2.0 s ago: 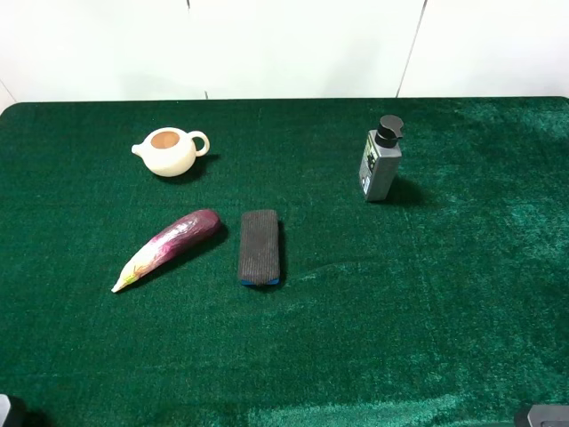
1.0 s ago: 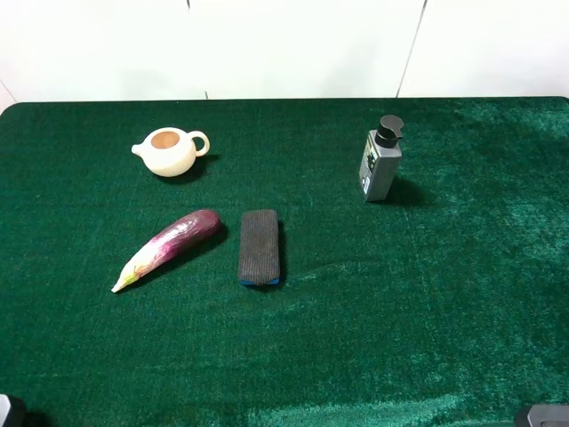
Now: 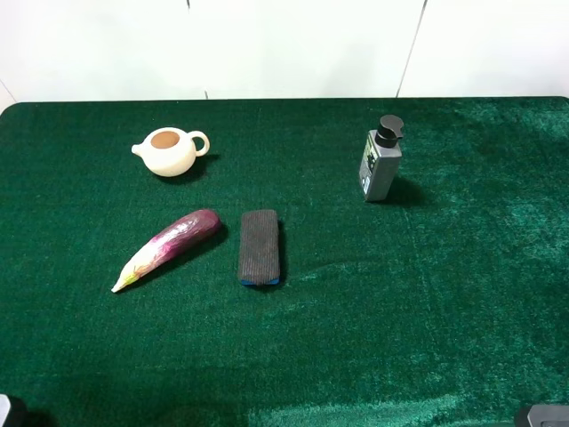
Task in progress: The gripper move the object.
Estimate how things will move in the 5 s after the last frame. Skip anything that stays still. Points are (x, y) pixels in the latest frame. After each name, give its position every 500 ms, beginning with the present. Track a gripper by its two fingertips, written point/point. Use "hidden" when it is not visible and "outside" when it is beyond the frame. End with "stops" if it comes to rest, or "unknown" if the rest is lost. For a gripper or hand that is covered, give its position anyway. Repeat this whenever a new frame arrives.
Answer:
purple and white eggplant: (169, 246) (169, 246) (169, 246) (169, 246) (169, 246) (169, 246) (169, 246) (169, 247) (169, 247) (169, 241) (167, 211)
black robot gripper: outside (27, 169)/(25, 165) (63, 180)/(61, 176) (121, 204)/(118, 201) (166, 236)/(164, 231) (183, 252)/(175, 242) (193, 256)/(168, 231) (195, 257)/(167, 228) (191, 256)/(170, 231) (188, 249)/(172, 227) (189, 220)/(171, 197)

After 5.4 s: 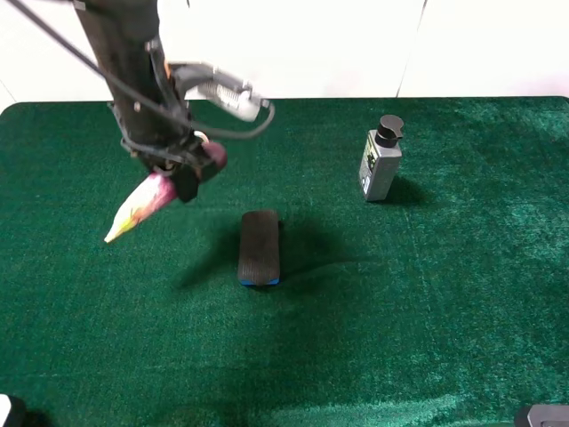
purple and white eggplant: (166, 187) (191, 106) (221, 91) (253, 94) (297, 108) (323, 124) (329, 133) (332, 141) (333, 147) (340, 153) (340, 153)
black robot gripper: (190, 197)/(171, 173) (217, 116)/(187, 94) (246, 100)/(218, 81) (276, 100)/(252, 84) (316, 117)/(296, 101) (339, 135)/(321, 117) (344, 144)/(326, 125) (346, 151)/(328, 133) (353, 155)/(320, 130) (362, 159)/(314, 130) (355, 147)/(307, 120)

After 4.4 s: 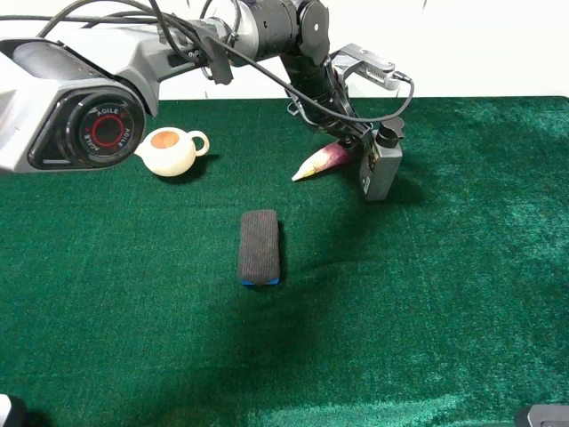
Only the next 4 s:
black robot gripper: (362, 160)/(314, 130) (361, 156)/(313, 129) (338, 120)/(288, 92) (316, 66)/(257, 37) (264, 23)/(199, 1) (147, 36)/(81, 0) outside outside outside

